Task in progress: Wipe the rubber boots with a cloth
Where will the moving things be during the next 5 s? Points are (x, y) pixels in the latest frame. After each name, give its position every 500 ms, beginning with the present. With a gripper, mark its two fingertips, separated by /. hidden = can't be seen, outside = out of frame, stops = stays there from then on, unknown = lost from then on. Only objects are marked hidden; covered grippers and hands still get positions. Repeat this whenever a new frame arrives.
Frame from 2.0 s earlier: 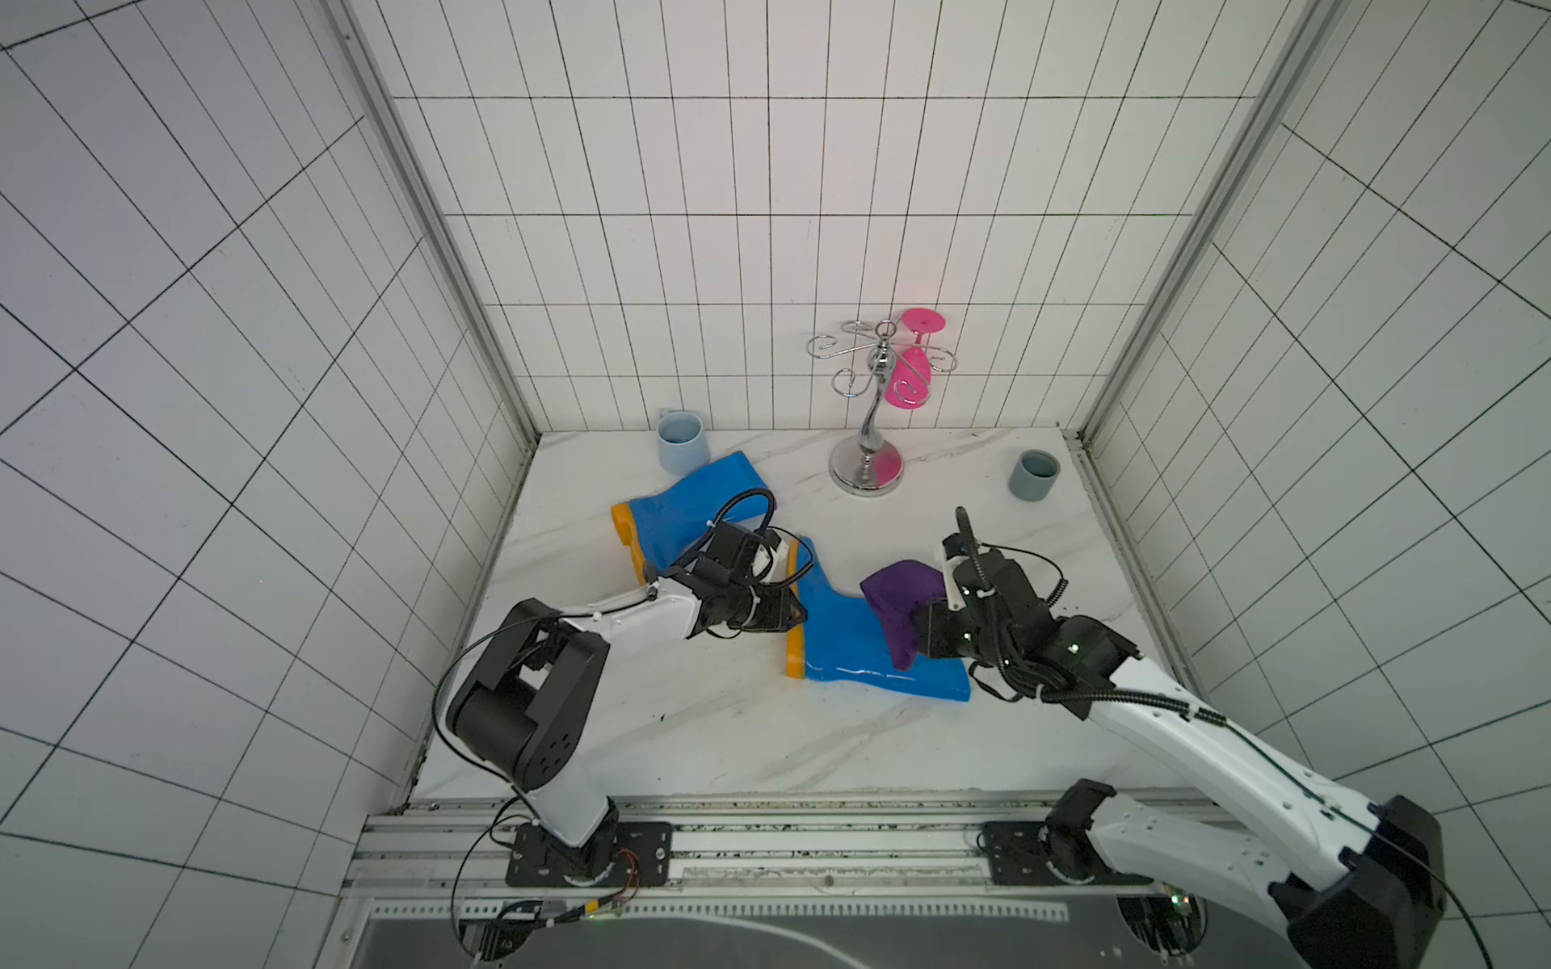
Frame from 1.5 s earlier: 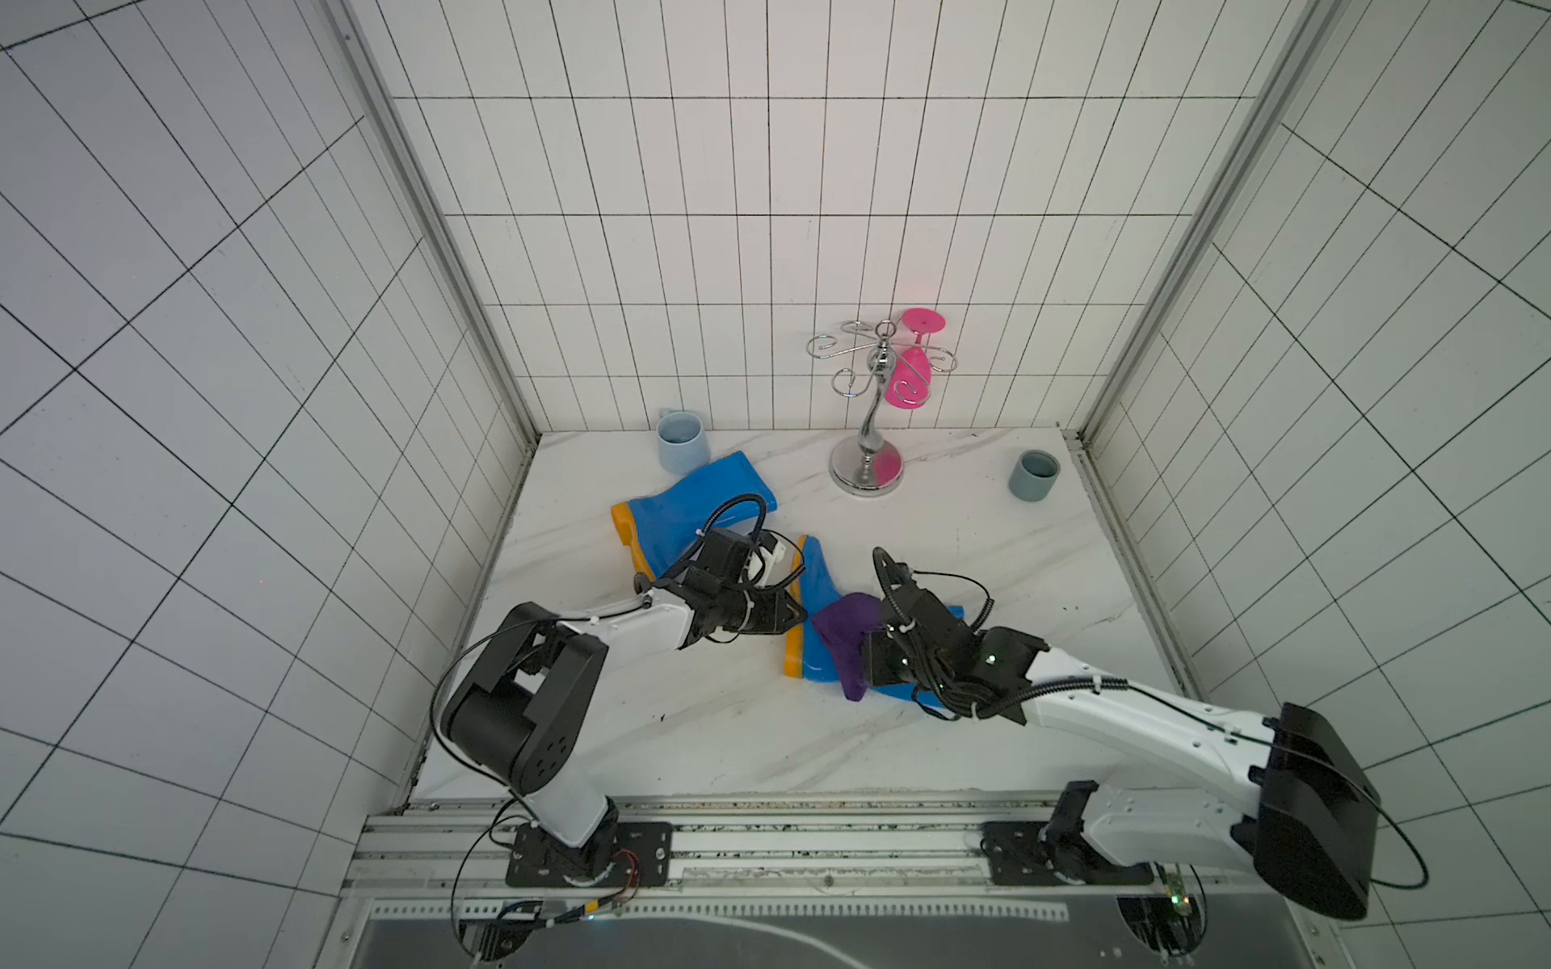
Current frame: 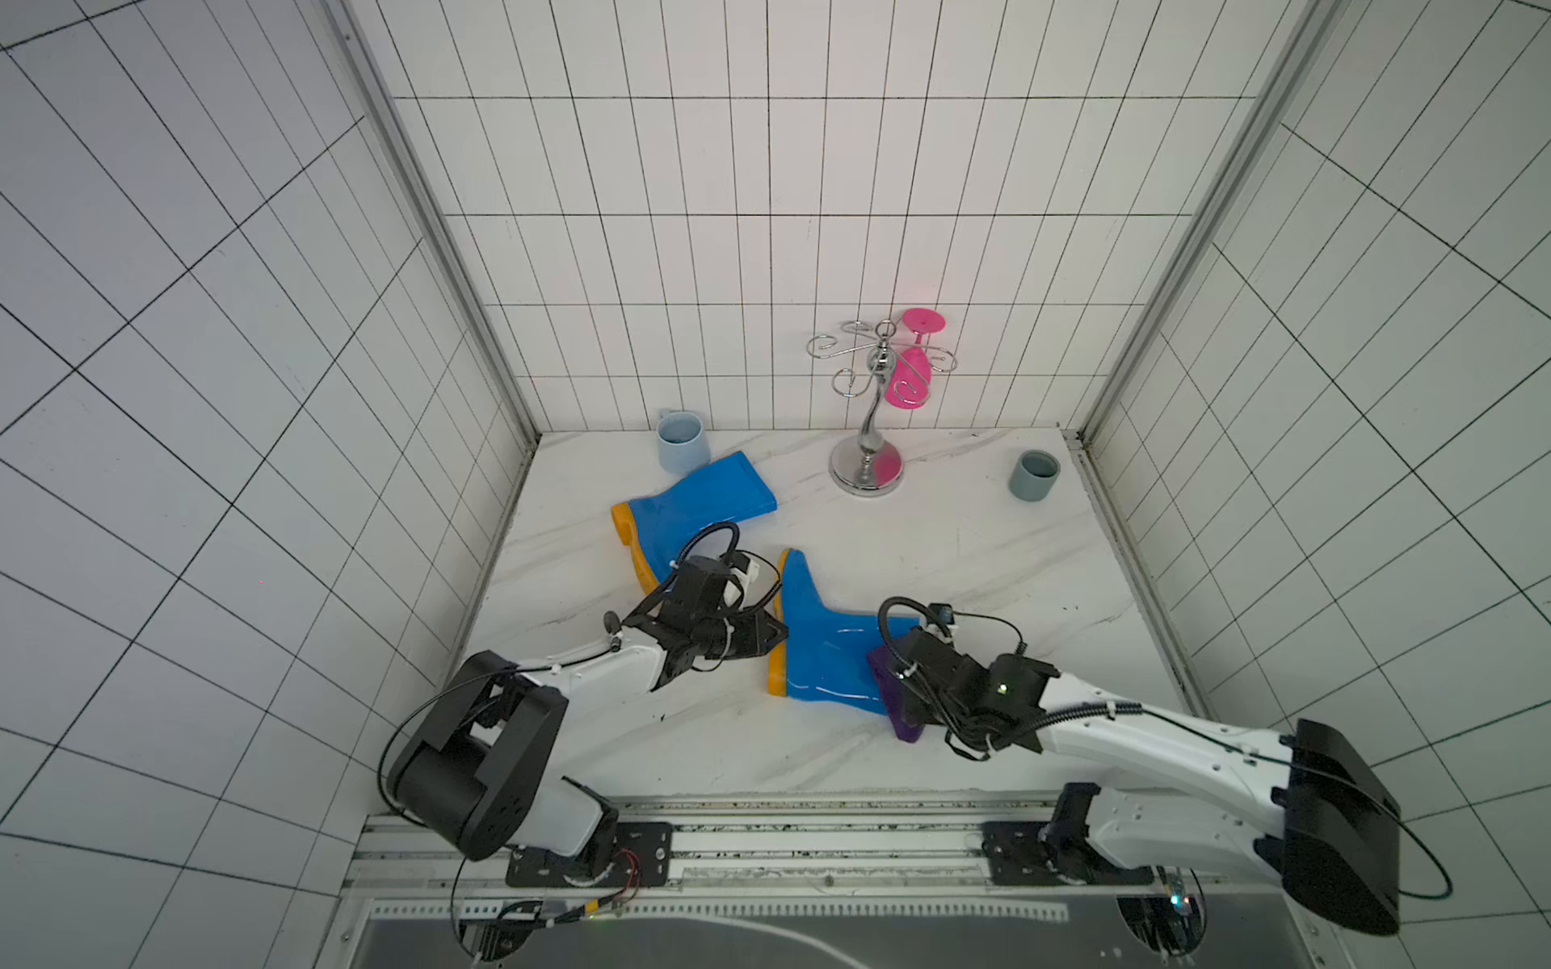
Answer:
purple cloth: (899, 688) (814, 642) (894, 654) (893, 651) (880, 645) (864, 641) (805, 664) (819, 698) (921, 724) (878, 699) (824, 681)
robot's right gripper: (917, 690)/(922, 690) (826, 647)/(829, 647) (909, 670)/(912, 671) (968, 676)/(972, 677) (945, 663)/(949, 664) (866, 634)/(870, 634) (811, 661)/(814, 661) (837, 699)/(841, 698) (934, 731)/(938, 731) (903, 708)/(907, 708) (830, 679)/(834, 678)

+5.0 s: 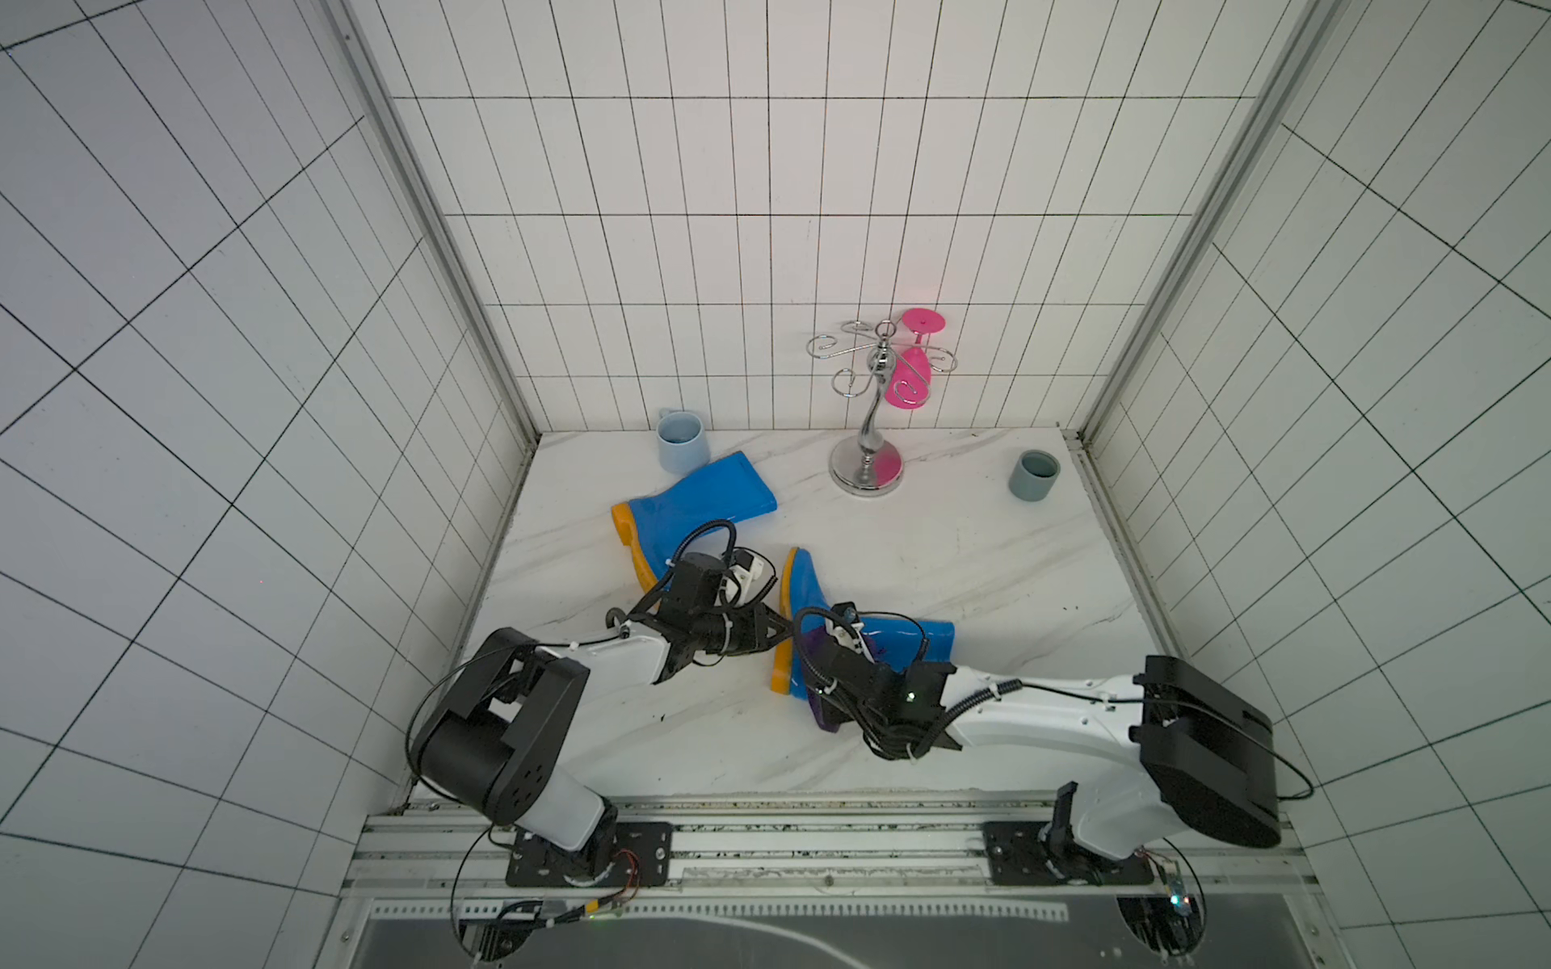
purple cloth: (824, 681) (808, 639) (797, 605) (792, 582) (798, 618) (815, 635) (817, 605) (818, 585) (823, 581) (830, 587) (866, 599)
robot's right gripper: (830, 679)/(834, 678) (811, 634)/(815, 633) (811, 584)/(815, 584) (805, 569)/(808, 568) (806, 638)/(809, 637) (815, 646)/(818, 646) (820, 608)/(824, 607) (822, 583)/(825, 583) (818, 591)/(821, 590) (836, 602)/(840, 601) (883, 617)/(886, 617)

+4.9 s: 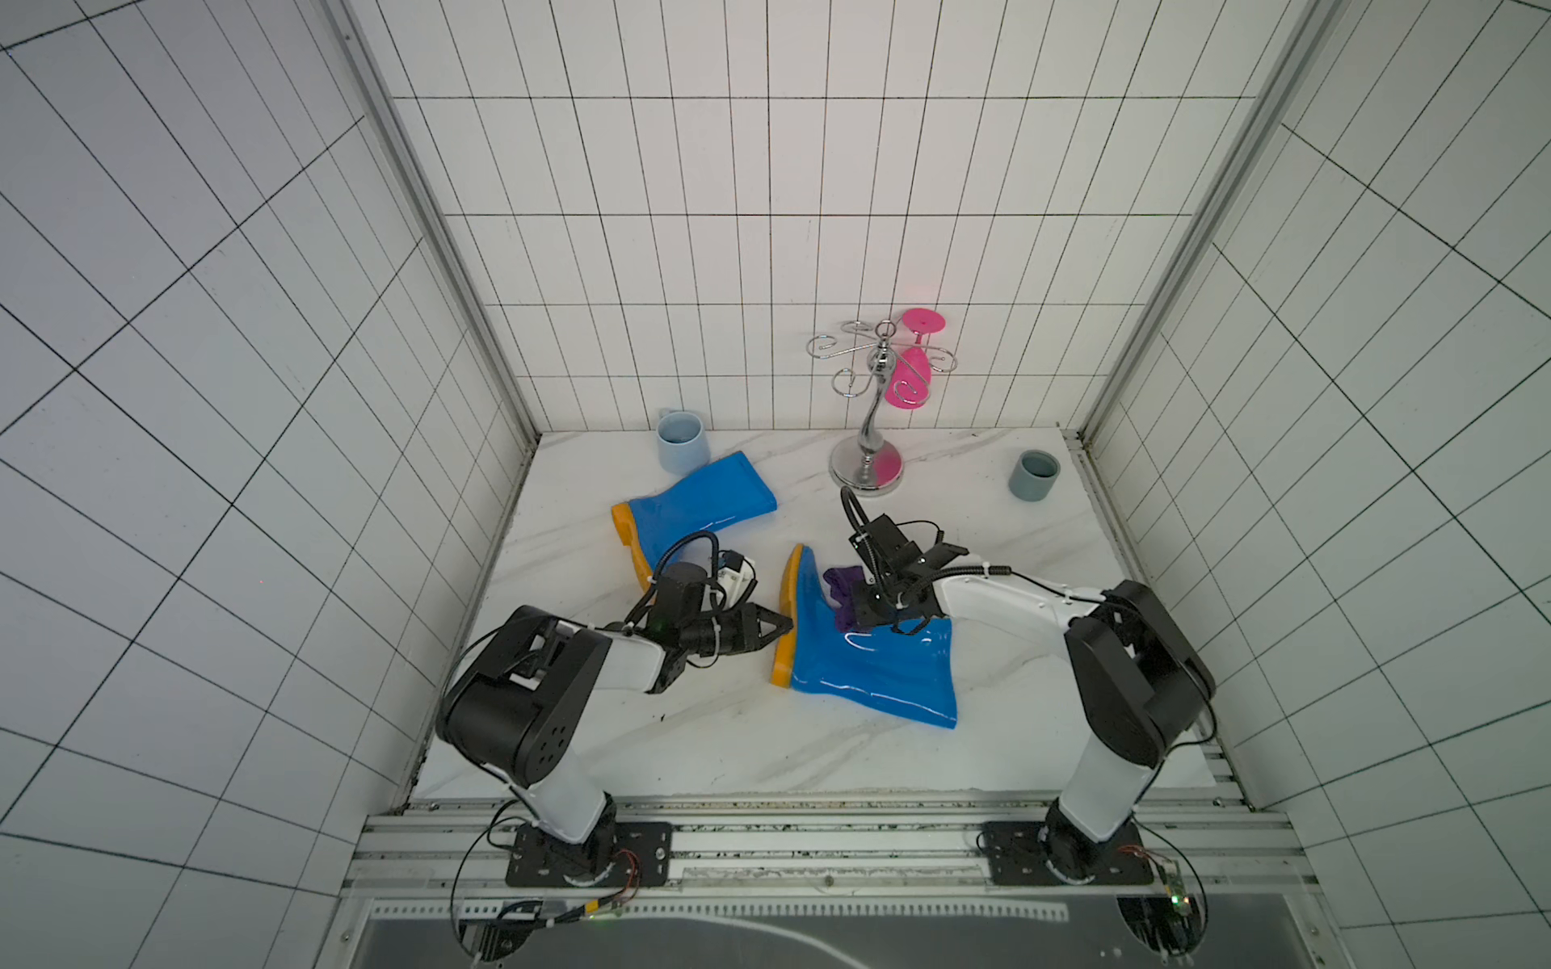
blue rubber boot with orange sole: (858, 649) (858, 649) (858, 649) (858, 649) (858, 649) (858, 649) (854, 644) (842, 627) (841, 625) (841, 625) (851, 592)
purple cloth: (848, 596) (914, 606) (981, 620) (1030, 630) (1038, 627) stops
robot's left gripper: (783, 627)/(789, 626) (778, 627)/(784, 626) (777, 627)/(782, 626) (777, 627)/(782, 626) (777, 627)/(783, 626) (777, 627)/(783, 625) (777, 628)/(782, 626) (761, 617)/(767, 614) (760, 613)/(766, 610) (761, 612)/(766, 610) (749, 605)/(756, 602)
robot's right gripper: (865, 610)/(869, 610) (927, 624)/(931, 624) (994, 625)/(997, 626) (1047, 633)/(1051, 635) (1045, 621)/(1053, 626) (1041, 600)/(1071, 617) (997, 579)/(1025, 592) (950, 627)/(974, 640) (925, 660)/(946, 674) (920, 670)/(922, 671) (928, 604)/(929, 605)

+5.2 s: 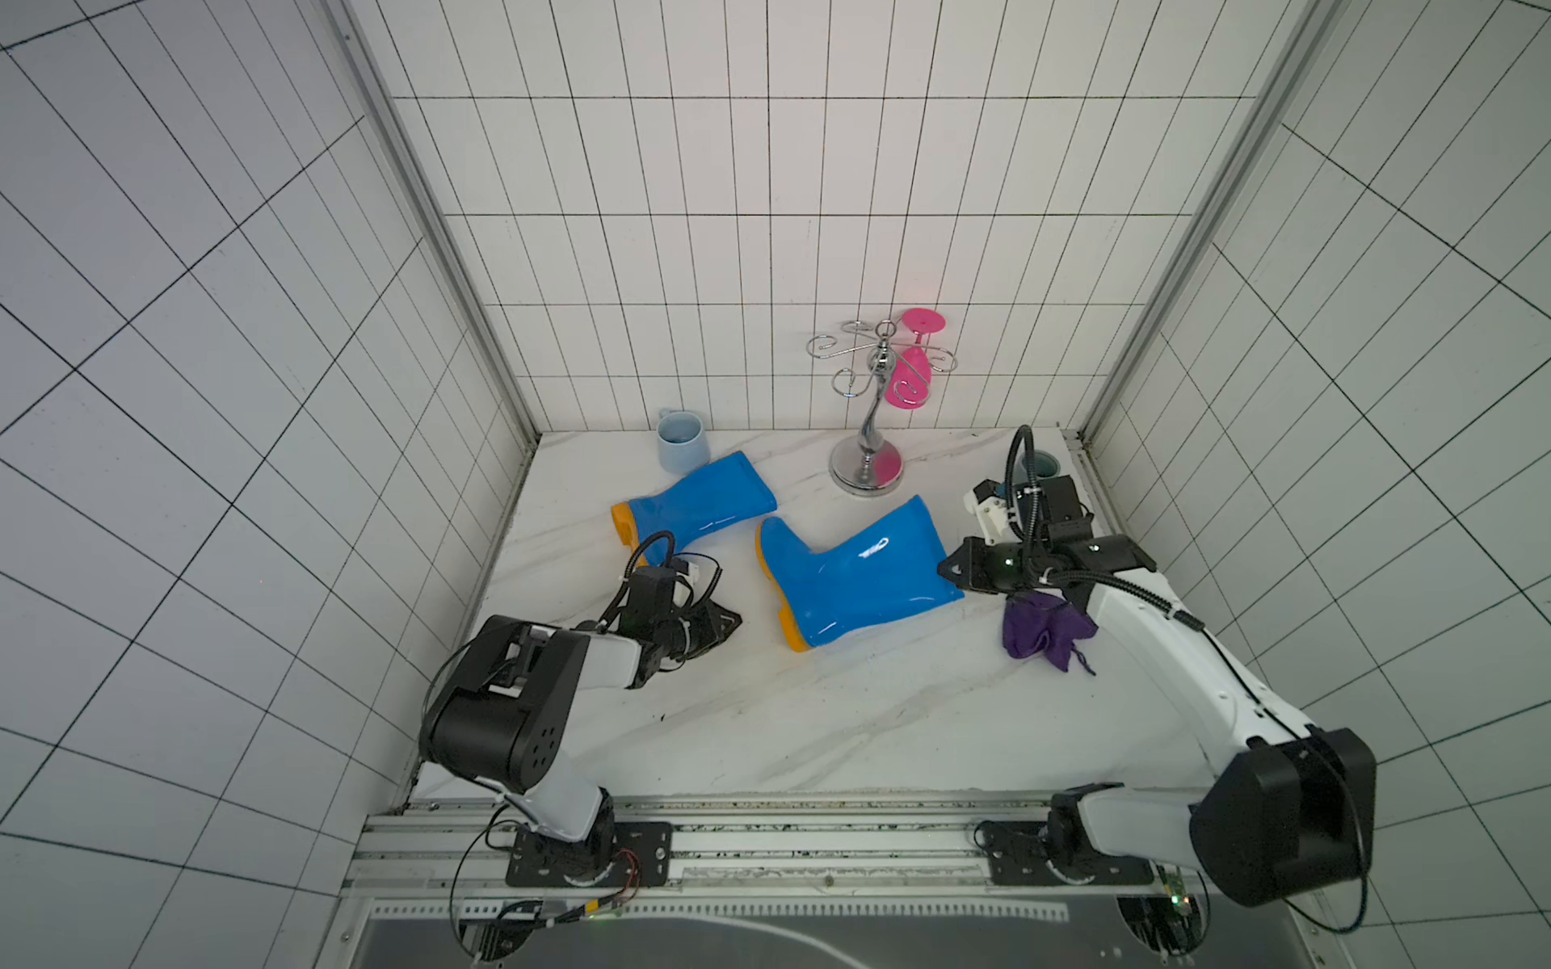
blue rubber boot with orange sole: (856, 577) (861, 574) (866, 570) (868, 569) (868, 569) (868, 569) (870, 569) (882, 563) (901, 549) stops
robot's left gripper: (732, 626)/(739, 621) (729, 623)/(738, 618) (739, 608)/(748, 603) (750, 600)/(761, 595) (769, 549)/(779, 545) (772, 546)/(782, 541) (769, 545)/(779, 540) (769, 546)/(779, 542) (777, 545)/(787, 541) (783, 548)/(793, 544) (790, 539)/(799, 534)
robot's right gripper: (938, 570)/(940, 570) (929, 525)/(930, 525) (898, 551)/(899, 551) (887, 554)/(906, 542) (901, 547)/(929, 533) (881, 540)/(918, 524) (890, 536)/(893, 535) (917, 524)/(919, 522) (926, 497)/(928, 495) (954, 486)/(956, 483) (936, 479)/(964, 451)

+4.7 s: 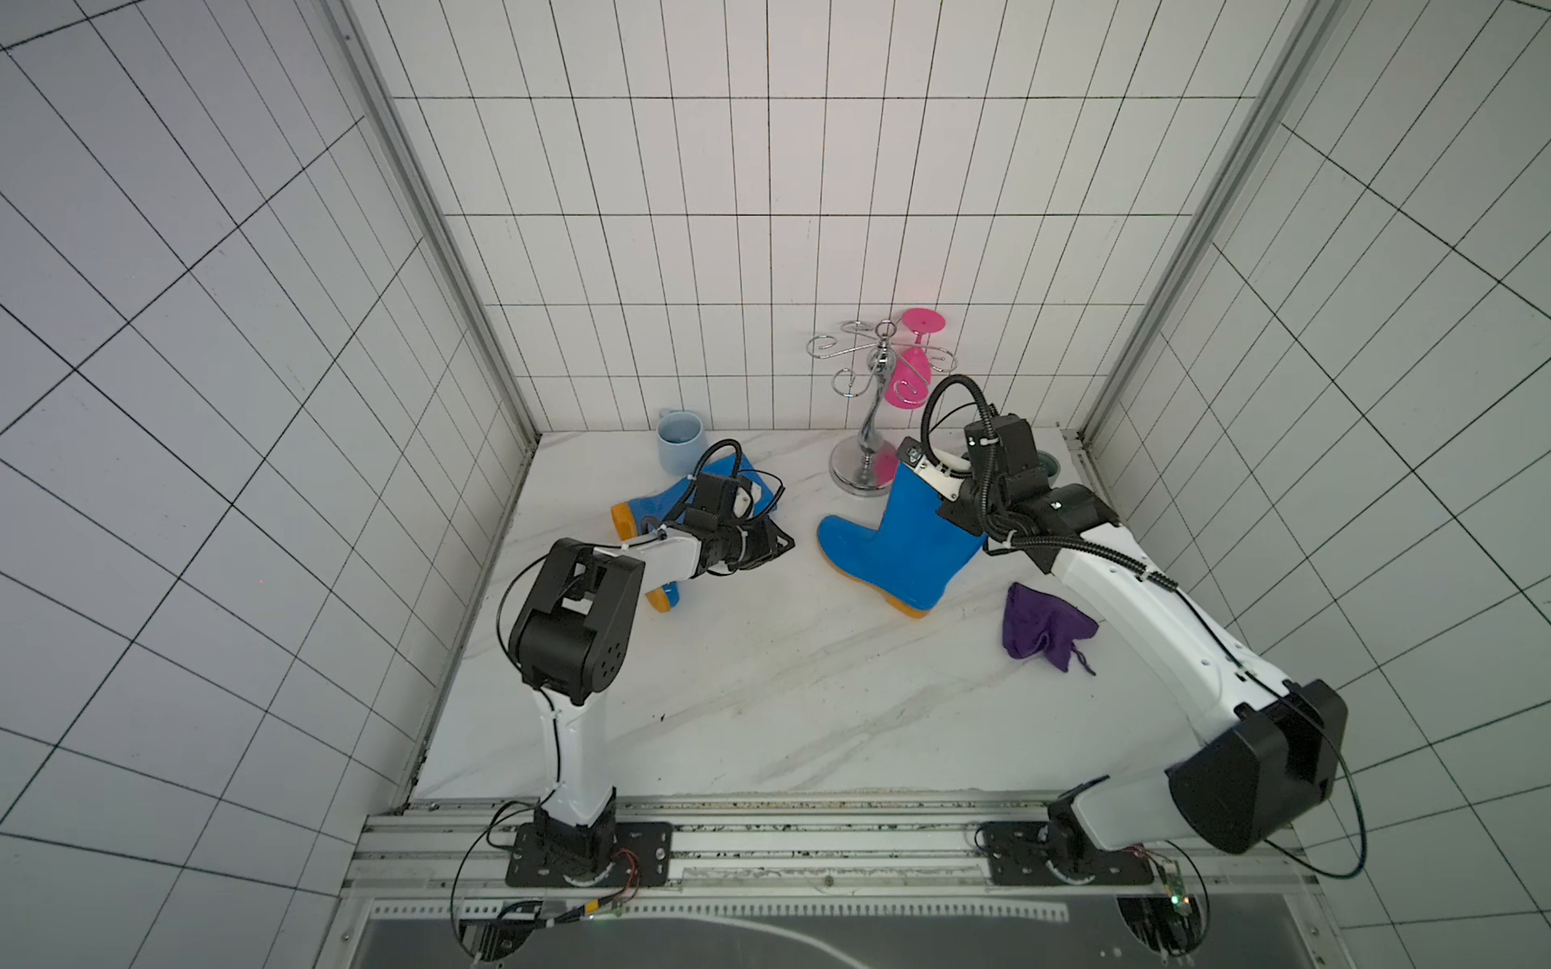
blue rubber boot with orange sole: (904, 543) (904, 540) (904, 540) (906, 538) (915, 531) (951, 537) (988, 545) (1001, 556) stops
robot's left gripper: (784, 548)/(794, 544) (794, 525)/(803, 520) (812, 504)/(820, 499) (829, 504)/(837, 499) (829, 513)/(838, 508) (846, 538)/(854, 534) (882, 587)/(891, 585) (908, 614)/(917, 613) stops
robot's right gripper: (949, 485)/(958, 471) (951, 461)/(994, 437) (925, 591)/(956, 586) (903, 637)/(930, 637) (892, 621)/(916, 624) (902, 617)/(926, 621) (950, 605)/(976, 610) (998, 518)/(1025, 528) (1017, 483)/(1045, 498) (1038, 476)/(1073, 496) (1054, 478)/(1091, 500)

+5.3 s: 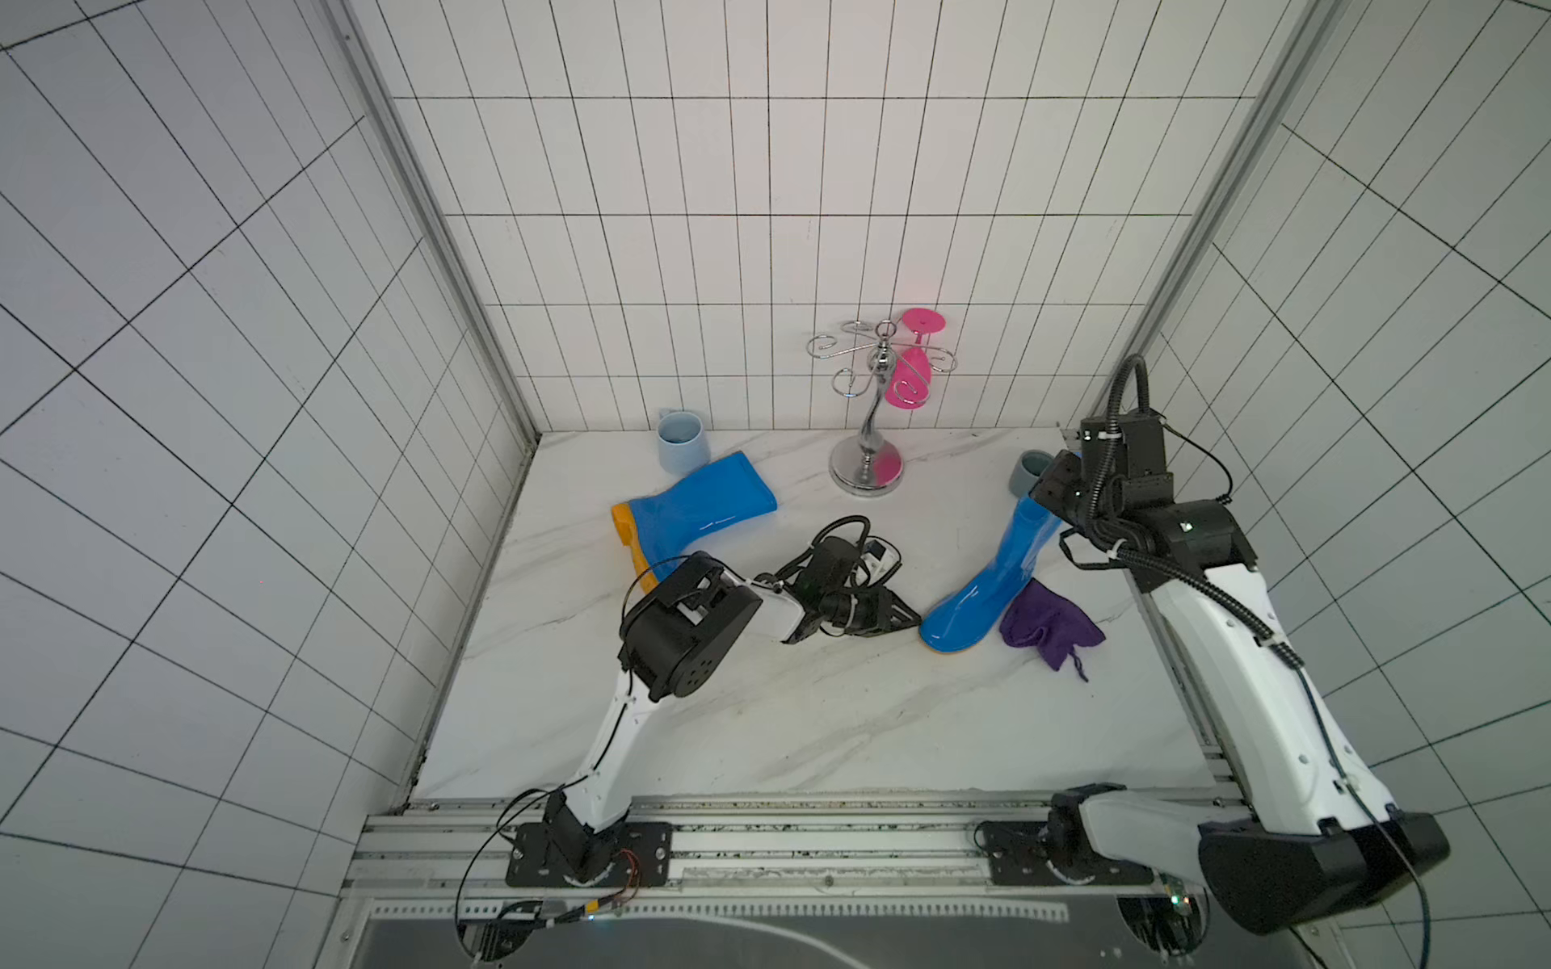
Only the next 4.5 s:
blue rubber boot with orange sole: (1001, 560) (1001, 560) (996, 562) (989, 557) (977, 520) (970, 499) (975, 499) stops
robot's left gripper: (913, 624)/(922, 622) (912, 625)/(921, 623) (913, 624)/(922, 622) (904, 621)/(912, 619) (894, 610)/(902, 607) (887, 602)/(895, 599) (876, 597)/(885, 593) (862, 575)/(871, 571) (773, 511)/(784, 506) (672, 543)/(685, 534)
robot's right gripper: (1048, 472)/(1082, 495) (1040, 478)/(1073, 500) (1029, 478)/(1059, 499) (1025, 474)/(1028, 476) (984, 427)/(987, 428) (983, 421)/(986, 422) (998, 423)/(1001, 423) (993, 416)/(1019, 412) (1001, 371)/(1040, 368) (879, 429)/(907, 419)

